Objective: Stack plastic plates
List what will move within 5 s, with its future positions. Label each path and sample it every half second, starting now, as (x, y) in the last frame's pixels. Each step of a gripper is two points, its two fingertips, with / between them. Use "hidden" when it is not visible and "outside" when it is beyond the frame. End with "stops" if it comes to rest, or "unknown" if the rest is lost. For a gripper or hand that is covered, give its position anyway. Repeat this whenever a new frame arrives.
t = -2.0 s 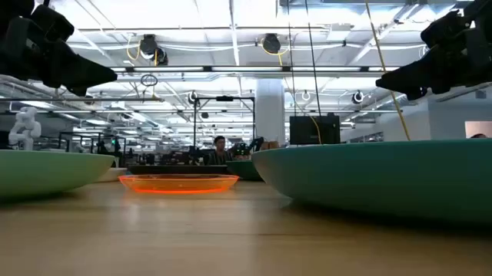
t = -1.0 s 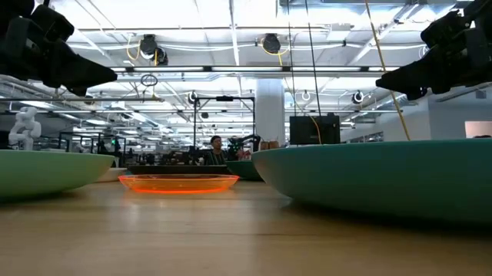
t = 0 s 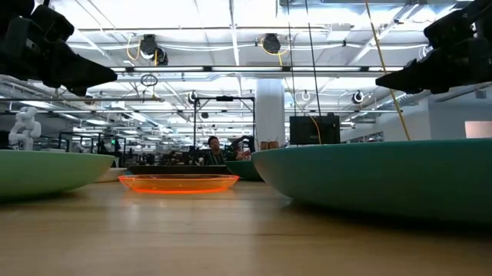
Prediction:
robot's left gripper: (116, 77)/(112, 73) (118, 62)/(115, 55) (119, 46)/(116, 37) (119, 34)/(116, 24) (138, 49)/(136, 39) (143, 76)/(144, 68) (132, 91)/(131, 85) (129, 114)/(125, 111) (118, 120)/(113, 116) (110, 129)/(97, 122) (119, 139)/(104, 136)
robot's right gripper: (383, 83)/(377, 85) (380, 66)/(375, 74) outside outside/(362, 6) outside/(356, 9) outside outside stops

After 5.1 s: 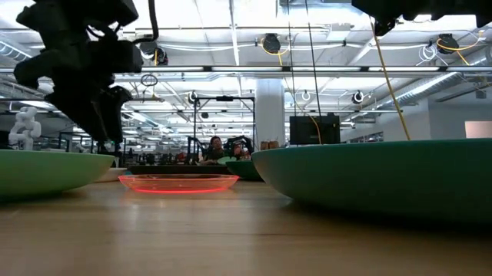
light green plastic plate: (14, 173) (14, 173) (15, 171) (19, 165) (25, 150) (27, 151) (24, 164) (87, 123) (168, 68) (234, 68) (258, 110)
robot's left gripper: (119, 144)/(102, 142) (106, 169)/(85, 169) (99, 173)/(75, 174) (92, 182)/(68, 184) (90, 184)/(64, 187) (77, 185)/(65, 187) (87, 162)/(83, 162) (96, 121)/(95, 120) (165, 55)/(164, 54) (216, 62)/(217, 62) (220, 111)/(220, 110)

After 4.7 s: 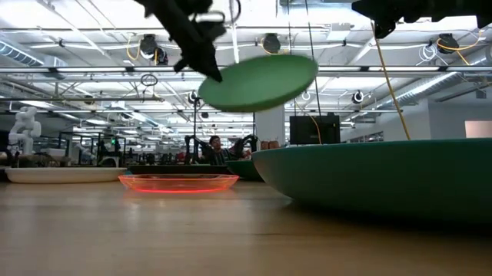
light green plastic plate: (258, 83) (258, 128) (264, 127) (265, 127) (266, 127) (267, 137) (274, 158) (285, 164) stops
robot's left gripper: (219, 84)/(220, 84) (219, 119)/(220, 118) (226, 117)/(227, 117) (228, 116)/(229, 116) (228, 116)/(229, 116) (227, 117)/(229, 116) (225, 118)/(230, 116) (241, 113)/(244, 112) (254, 106)/(254, 105) (228, 78)/(227, 78) (187, 40)/(186, 37)
robot's right gripper: outside/(352, 7) outside/(352, 7) outside/(352, 8) outside/(352, 8) outside/(352, 9) (360, 1)/(352, 10) (360, 1)/(352, 10) (360, 1)/(352, 10) (361, 6)/(353, 15) (362, 11)/(354, 20) (358, 12)/(352, 22)

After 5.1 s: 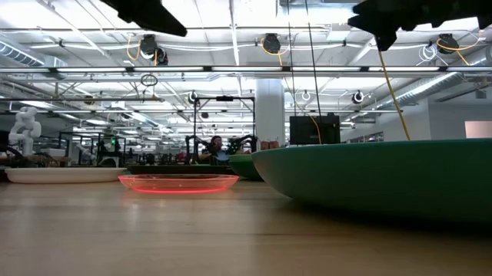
robot's left gripper: (185, 33)/(184, 31) (180, 27)/(179, 24) (149, 34)/(150, 32) (142, 36)/(143, 34) (139, 40)/(139, 39) (139, 41)/(139, 39) (137, 43)/(137, 42) stops
robot's right gripper: (349, 12)/(345, 23) (307, 54)/(307, 63) (309, 86)/(307, 93) (319, 102)/(316, 107) (285, 106)/(286, 109) (246, 116)/(250, 116) (240, 148)/(240, 147) (241, 152)/(241, 152) (247, 112)/(247, 112) (290, 122)/(288, 128) (306, 154)/(301, 157)

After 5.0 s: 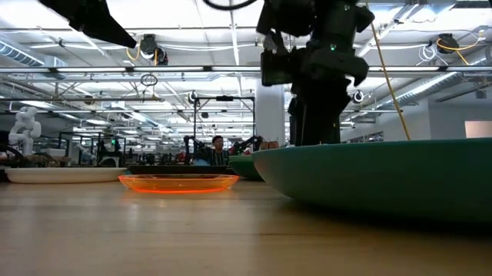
teal plastic plate: (423, 179) (424, 177) (421, 176) (399, 179) (374, 168) (286, 100) (261, 111) (278, 136) (278, 150) (286, 162) (286, 162)
robot's right gripper: (306, 154)/(301, 157) (304, 164)/(298, 167) (304, 180)/(297, 182) (306, 180)/(306, 180) (308, 160)/(308, 160) (281, 99)/(281, 100) (287, 109)/(287, 109) (304, 129)/(305, 129) (302, 135)/(307, 137) (304, 124)/(310, 128) (289, 112)/(292, 118)

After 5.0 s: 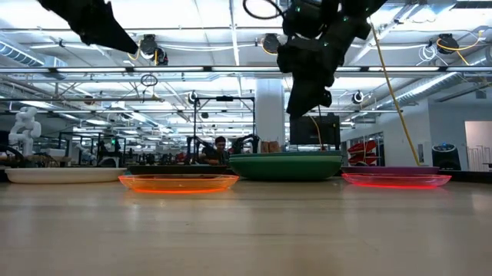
robot's left gripper: (138, 53)/(139, 50) (144, 86)/(146, 85) (146, 95)/(148, 94) (167, 76)/(170, 74) (179, 62)/(181, 60) (206, 83)/(209, 82) (219, 125)/(223, 125) (219, 150)/(223, 151) (219, 151)/(224, 151) (219, 151)/(225, 152) (215, 168)/(220, 171)
robot's right gripper: (289, 112)/(292, 118) (320, 97)/(315, 106) (327, 97)/(319, 106) (326, 78)/(324, 82) (311, 49)/(308, 52) (315, 51)/(312, 53) (328, 53)/(325, 56) stops

